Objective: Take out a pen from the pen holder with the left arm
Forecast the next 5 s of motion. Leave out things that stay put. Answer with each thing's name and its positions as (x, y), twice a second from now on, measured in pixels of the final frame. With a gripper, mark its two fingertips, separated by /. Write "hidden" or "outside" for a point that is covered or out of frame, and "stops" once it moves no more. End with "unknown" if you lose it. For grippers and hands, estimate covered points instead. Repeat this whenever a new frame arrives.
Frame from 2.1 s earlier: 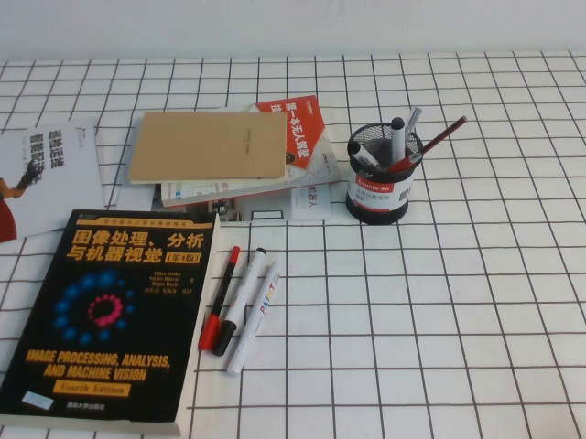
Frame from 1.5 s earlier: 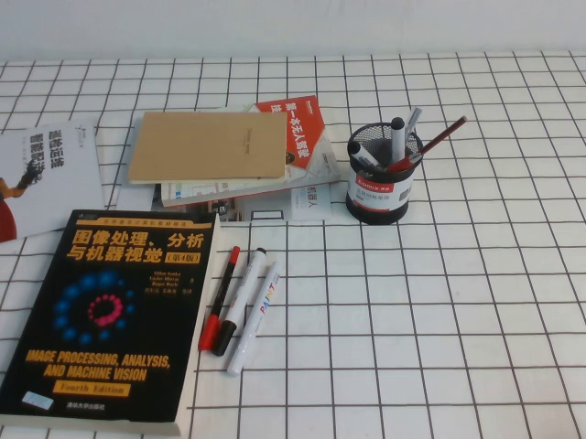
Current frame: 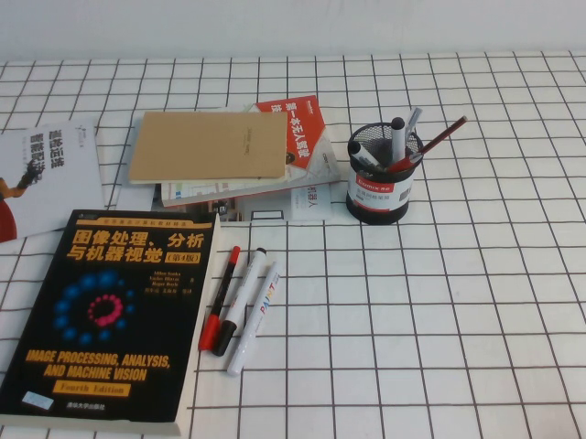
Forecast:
white marker with black cap: (376, 171) (376, 171) (376, 171) (376, 171) (376, 171) (376, 171) (376, 171) (376, 171) (376, 171) (376, 169) (377, 146)
black robot gripper: outside outside outside (241, 140)/(206, 132) (334, 136)/(291, 122) (365, 157)/(320, 138) (374, 165)/(331, 145) (369, 160)/(328, 145) (365, 151)/(342, 144) (360, 149)/(347, 144) (374, 109)/(361, 103)

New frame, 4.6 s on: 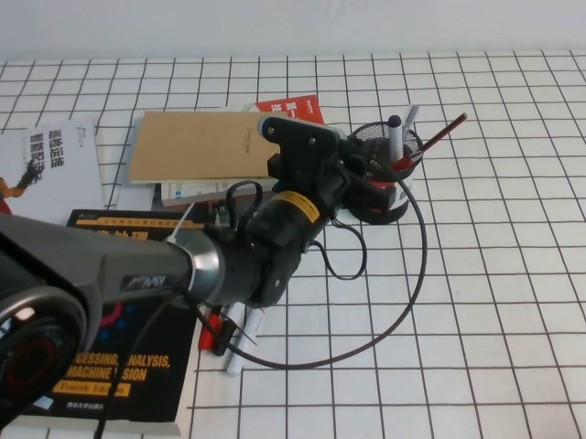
white marker with black cap: (376, 169) (377, 140) (334, 173) (280, 220) (269, 282) (285, 290) (299, 285) (311, 285) stops
black robot gripper: (359, 149)/(348, 144) (378, 99)/(364, 93) (346, 127)/(331, 121) (300, 176)/(286, 169) (290, 232)/(274, 226) (300, 241)/(284, 237) (305, 237)/(282, 234) (295, 207)/(262, 203) (249, 167)/(217, 161) (177, 174)/(137, 167) (121, 279)/(80, 278)

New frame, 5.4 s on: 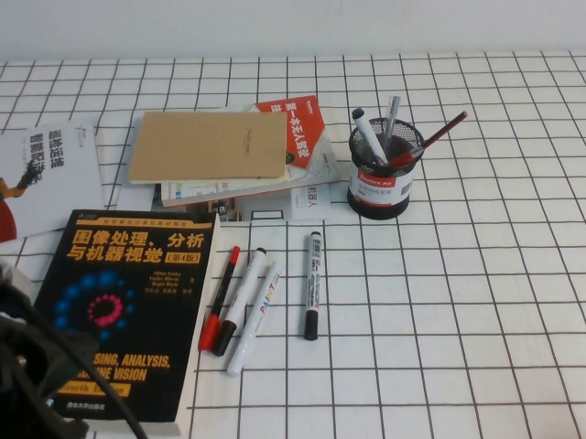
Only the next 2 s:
black robot gripper: (97, 341)/(53, 338) (99, 305)/(50, 316) outside outside outside

